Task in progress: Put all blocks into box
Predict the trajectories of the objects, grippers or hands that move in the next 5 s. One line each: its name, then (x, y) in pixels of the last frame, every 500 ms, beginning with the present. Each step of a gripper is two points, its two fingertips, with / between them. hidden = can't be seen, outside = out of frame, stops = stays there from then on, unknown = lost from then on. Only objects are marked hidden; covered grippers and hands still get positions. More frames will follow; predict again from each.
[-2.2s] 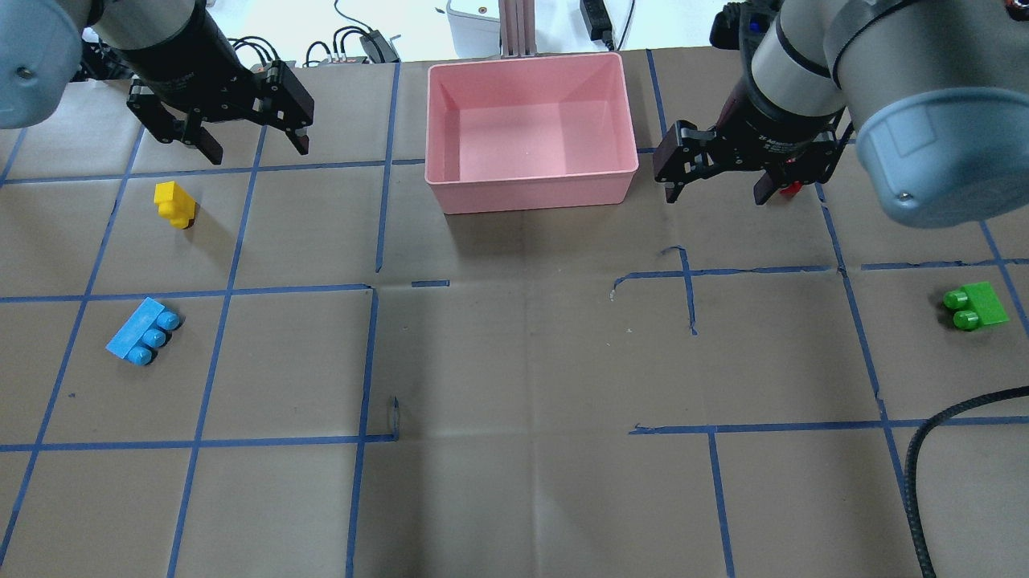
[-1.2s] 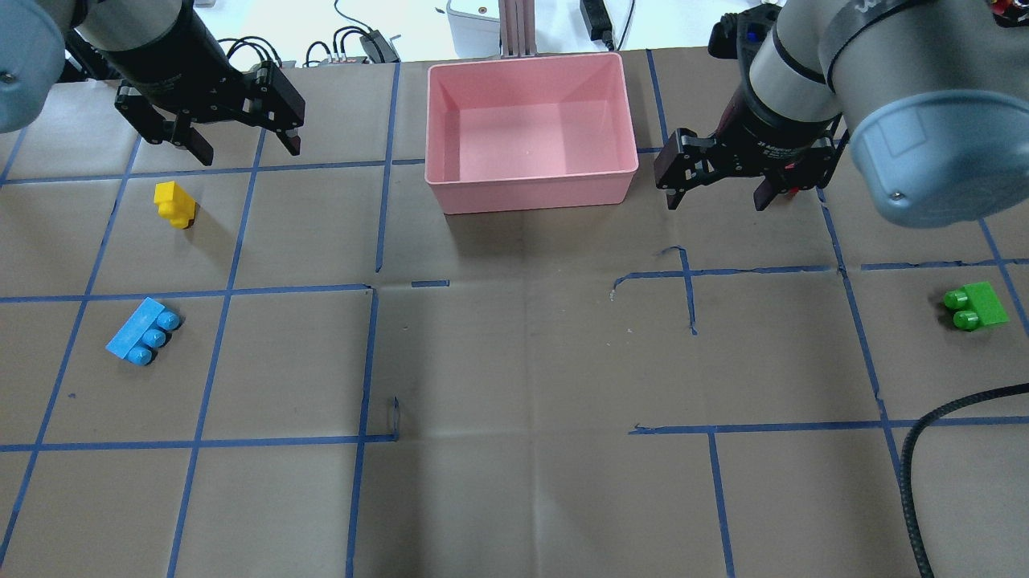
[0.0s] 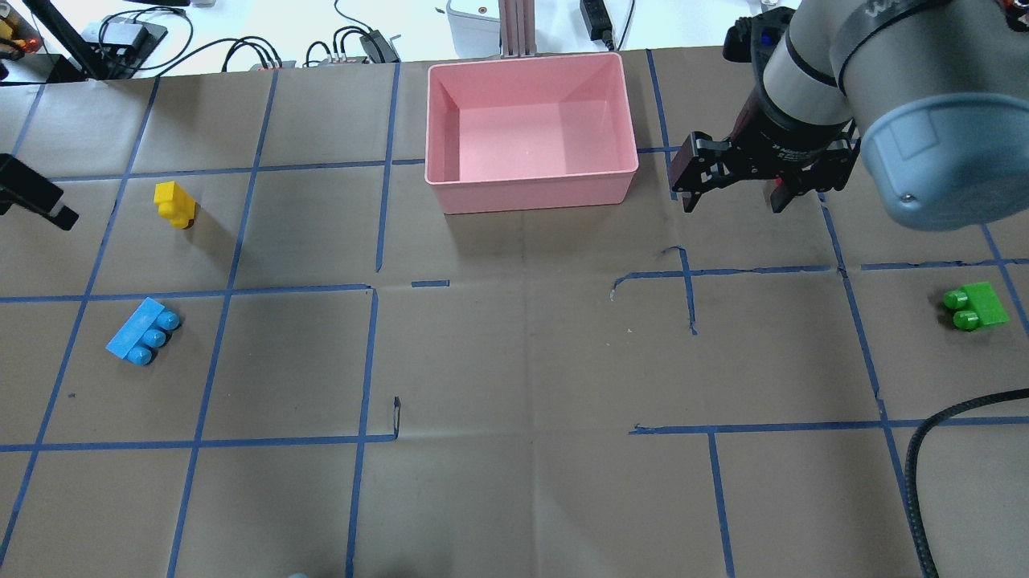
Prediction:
blue block: (143, 331) (143, 331) (143, 331) (143, 331) (143, 331) (143, 331) (143, 331) (139, 328) (135, 325) (130, 323) (111, 261)
green block: (974, 307) (974, 307) (974, 307) (974, 307) (974, 307) (974, 307) (974, 307) (988, 300) (1001, 293) (1014, 286) (866, 200)
robot's left gripper: outside/(43, 249) (10, 227)/(46, 266) (56, 250)/(95, 285) (83, 273)/(122, 300) (111, 293)/(149, 317) (125, 302)/(162, 326) (132, 308)/(169, 331) (136, 312)/(171, 334) (140, 314)/(168, 331) (134, 310)/(158, 325) (85, 274)/(113, 286)
robot's right gripper: (717, 205)/(797, 206) (891, 207)/(969, 202) (962, 218)/outside (950, 255)/(1010, 248) (936, 279)/(990, 273) (931, 294)/(985, 289) (937, 312)/(992, 306) (942, 316)/(996, 310) (953, 318)/(998, 313) (989, 295)/outside (933, 198)/(978, 185)

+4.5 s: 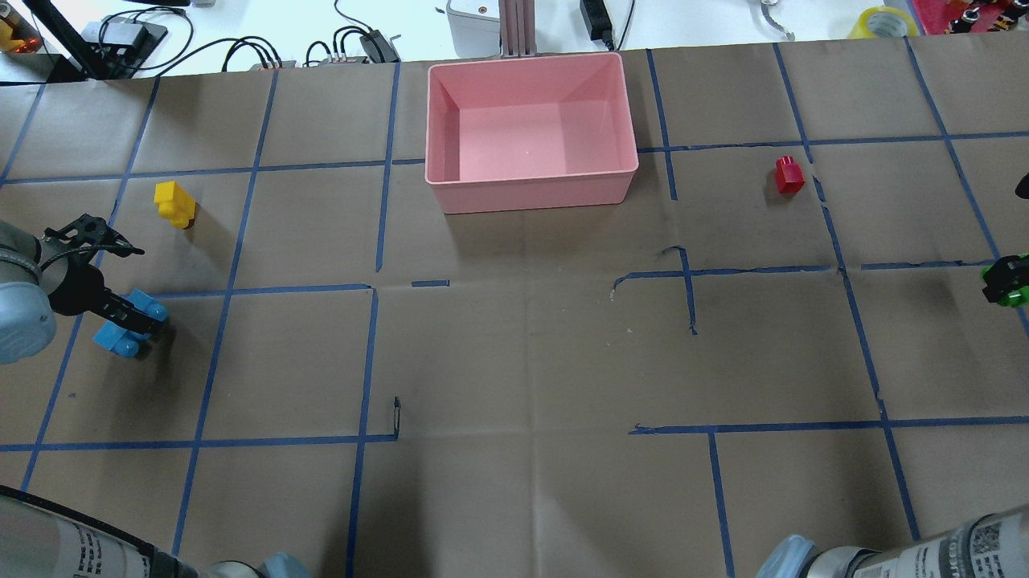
blue block: (130, 323) (111, 261) (92, 199) (110, 150) (205, 129) (299, 107) (379, 98) (430, 111) (481, 125) (466, 136) (460, 138)
green block: (1014, 286) (866, 200) (717, 115) (609, 69) (583, 102) (557, 135) (540, 157) stops
robot's left gripper: (134, 310)/(158, 325) (85, 274)/(113, 286) (45, 200)/(78, 207) (115, 124)/(154, 123) (219, 85)/(258, 80) (291, 85)/(330, 80) (378, 95)/(415, 89) (450, 115)/(485, 110) (461, 114)/(497, 108) (419, 70)/(476, 58) (271, 58)/(334, 46)
robot's right gripper: (989, 295)/outside (933, 198)/(978, 185) (707, 100)/(746, 94) (561, 62)/(595, 58) (511, 81)/(556, 76) (560, 78)/(614, 72) (733, 120)/(792, 122) (792, 157)/(848, 163) (780, 162)/(830, 167) (771, 170)/(817, 173) (773, 180)/(800, 181)

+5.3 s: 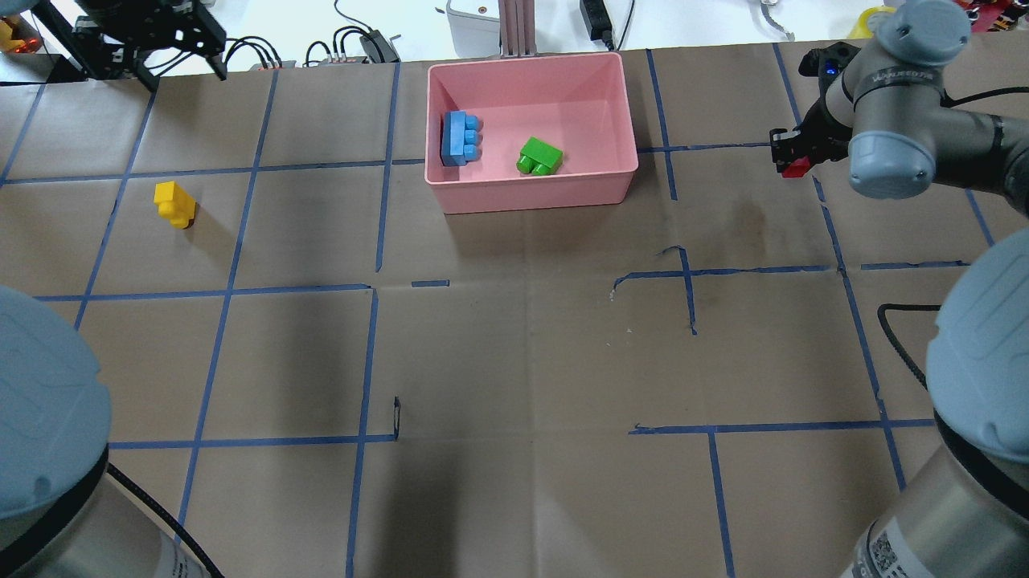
red block: (794, 162) (775, 151) (605, 103) (531, 75) (503, 111) (490, 170) stops
yellow block: (175, 204) (175, 204) (175, 204) (175, 204) (175, 204) (174, 204) (165, 197) (143, 171) (121, 144) (262, 110) (404, 75)
robot's left gripper: (157, 87)/(221, 76) (50, 141)/(110, 131) (73, 165)/(128, 155) (119, 190)/(169, 180) (139, 208)/(188, 199) (148, 211)/(189, 204) (162, 211)/(180, 207) (142, 189)/(161, 186) (121, 122)/(142, 120) (239, 65)/(263, 64) (391, 76)/(414, 75)
robot's right gripper: (779, 168)/(800, 168) (729, 152)/(751, 151) (590, 103)/(611, 104) (515, 74)/(538, 74) (507, 87)/(562, 85) (554, 87)/(614, 85) (649, 103)/(727, 94) (678, 165)/(763, 157) (666, 186)/(753, 179) (665, 189)/(752, 183) (665, 196)/(751, 190)

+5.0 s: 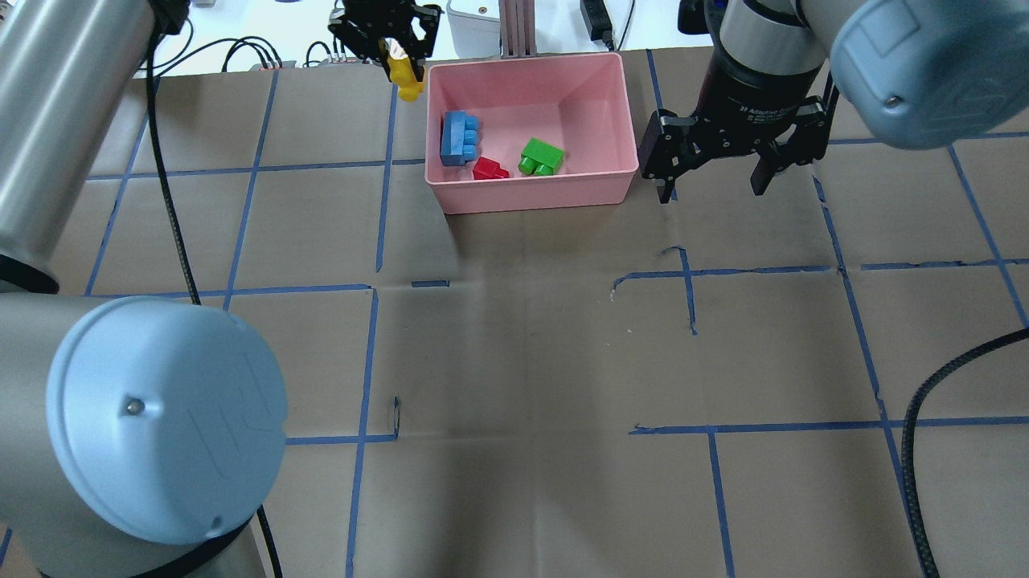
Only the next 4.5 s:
yellow block: (404, 75) (453, 103) (468, 112) (487, 127) stops
robot's left gripper: (391, 76)/(414, 75) (443, 105)/(464, 104) (450, 104)/(486, 104) (404, 67)/(464, 69) (307, 83)/(374, 91) (242, 132)/(316, 141) (227, 145)/(304, 153) (241, 149)/(318, 155) stops

